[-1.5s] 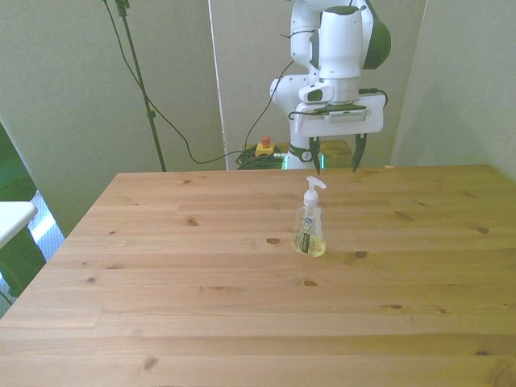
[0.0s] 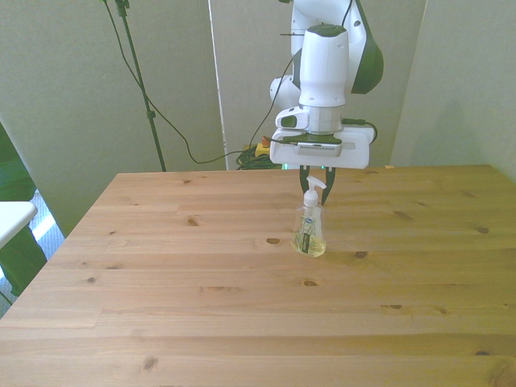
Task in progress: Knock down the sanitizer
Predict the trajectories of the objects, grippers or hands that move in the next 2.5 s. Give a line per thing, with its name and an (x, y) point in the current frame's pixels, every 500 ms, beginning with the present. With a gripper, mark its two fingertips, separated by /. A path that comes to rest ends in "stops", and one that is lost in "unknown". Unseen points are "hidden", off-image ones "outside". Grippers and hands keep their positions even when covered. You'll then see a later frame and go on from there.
clear sanitizer pump bottle: (310, 224) (304, 248) (298, 273) (294, 287) stops
robot gripper: (308, 204)/(322, 205) (303, 217)/(314, 218) (299, 229)/(305, 230) (294, 246)/(296, 246) (290, 255)/(293, 256) (293, 243)/(311, 246)

